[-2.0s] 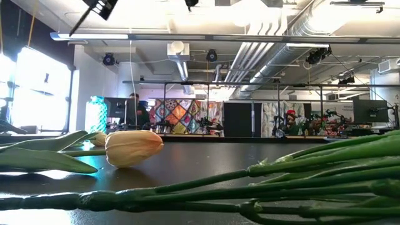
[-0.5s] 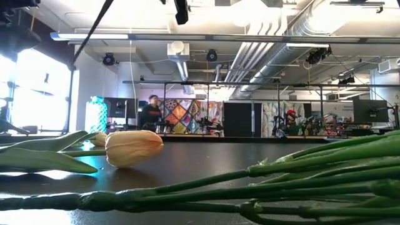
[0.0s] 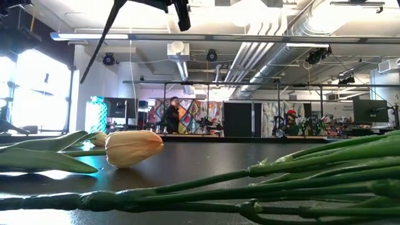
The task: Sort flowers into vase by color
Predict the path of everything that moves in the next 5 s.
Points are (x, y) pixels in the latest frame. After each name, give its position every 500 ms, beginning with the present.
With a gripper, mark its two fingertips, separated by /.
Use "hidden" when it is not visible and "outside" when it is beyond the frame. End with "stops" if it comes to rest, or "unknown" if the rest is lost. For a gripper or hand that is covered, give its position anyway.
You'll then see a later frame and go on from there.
blue flower with dark stem: (109, 26) (112, 28) (115, 30) (115, 30) (115, 30) (118, 33) (120, 35) (94, 22) hidden hidden hidden
right gripper: (115, 1)/(120, 0) (116, 3)/(120, 0) (116, 4)/(120, 1) (116, 4)/(119, 1) (115, 4)/(119, 1) (114, 7)/(118, 2) (115, 10)/(119, 4) outside outside outside outside

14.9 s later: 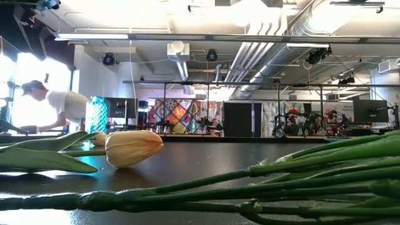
blue flower bunch with branching green stems: (294, 184) (294, 184) (294, 184) (294, 191) (299, 111) (246, 52) (178, 4) hidden hidden hidden hidden
peach tulip with green leaves: (72, 153) (72, 153) (72, 153) (72, 153) (68, 148) (63, 147) (57, 147) stops
right gripper: outside (285, 60)/(341, 20) (314, 164)/(366, 142) (328, 186)/(360, 190) (254, 141)/(274, 140) (196, 73)/(210, 70) (149, 4)/(156, 2) outside outside outside outside

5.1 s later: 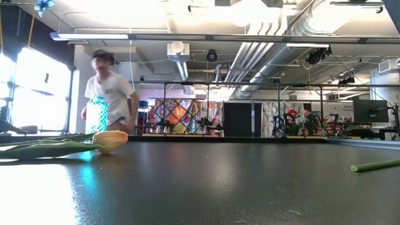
blue flower bunch with branching green stems: hidden hidden hidden hidden hidden hidden hidden (121, 10) (111, 31) (104, 34) (104, 13)

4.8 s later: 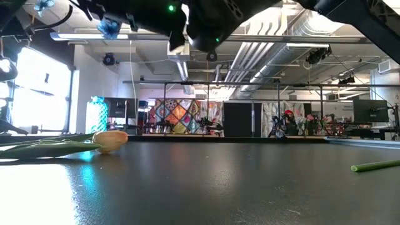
blue flower bunch with branching green stems: (103, 20) (106, 2) hidden hidden hidden (88, 6) (85, 6) (83, 5) (80, 5) (78, 12) (76, 22)

